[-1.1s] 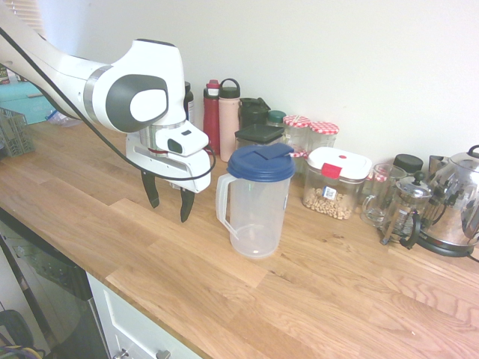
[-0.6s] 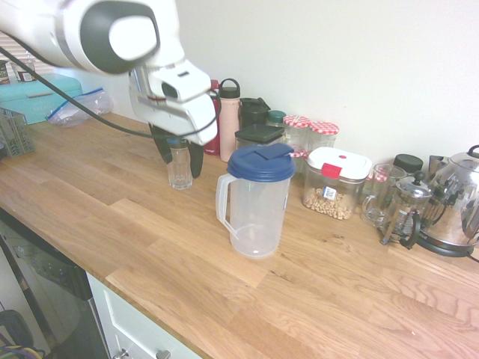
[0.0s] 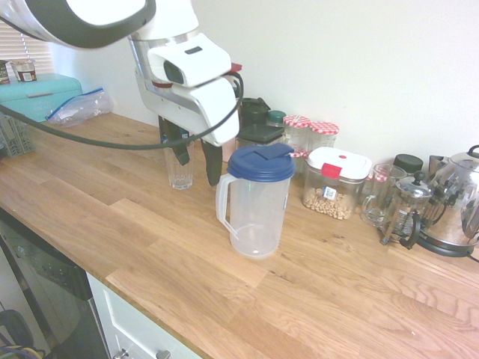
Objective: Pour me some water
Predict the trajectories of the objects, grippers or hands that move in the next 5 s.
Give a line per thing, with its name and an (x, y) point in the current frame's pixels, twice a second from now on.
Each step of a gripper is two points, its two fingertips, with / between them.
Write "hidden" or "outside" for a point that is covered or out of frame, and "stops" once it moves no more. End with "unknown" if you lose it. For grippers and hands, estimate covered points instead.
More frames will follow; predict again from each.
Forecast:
clear plastic pitcher with blue lid: (257, 200) (257, 200) (257, 200) (258, 200) (258, 199) (247, 181) (229, 151) (195, 147) (195, 147) (204, 146) (214, 149)
gripper: (218, 180)/(190, 162) (238, 195)/(209, 178) (245, 199)/(217, 183) (239, 196)/(221, 186) (235, 197)/(230, 194) (242, 191)/(239, 190) (222, 138)/(219, 138) (189, 129)/(187, 130) (201, 117)/(199, 118) (207, 118)/(205, 119) (206, 107)/(203, 109)

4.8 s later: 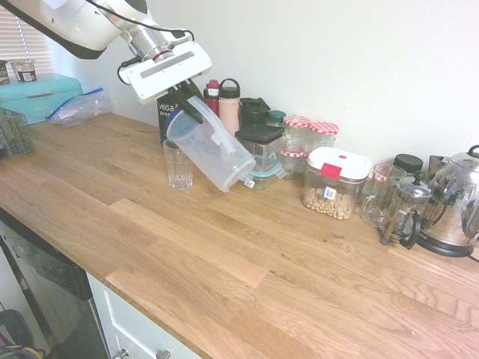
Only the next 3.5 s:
clear plastic pitcher with blue lid: (210, 146) (220, 153) (231, 160) (248, 167) (277, 176) (290, 187) (281, 198) (275, 203)
gripper: (205, 114)/(203, 115) (205, 88)/(202, 89) (233, 125)/(230, 126) (232, 151)/(229, 150) (258, 175)/(255, 174) (262, 189)/(259, 188) (252, 198)/(250, 197) (253, 202)/(250, 200)

